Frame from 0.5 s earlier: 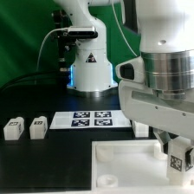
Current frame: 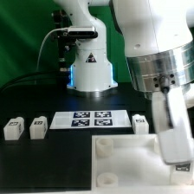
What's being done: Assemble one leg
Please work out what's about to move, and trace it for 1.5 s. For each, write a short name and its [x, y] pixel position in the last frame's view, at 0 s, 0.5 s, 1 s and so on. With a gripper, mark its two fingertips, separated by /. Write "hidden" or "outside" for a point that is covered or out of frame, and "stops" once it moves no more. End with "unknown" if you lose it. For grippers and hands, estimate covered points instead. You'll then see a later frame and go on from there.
white table leg with tags: [182, 162] [178, 161] [173, 160] [173, 160]
white square tabletop: [144, 163] [140, 160] [139, 165] [139, 165]
robot gripper: [179, 152]/[183, 162] [181, 150]/[173, 168] [178, 146]/[174, 167] [185, 129]/[187, 145]

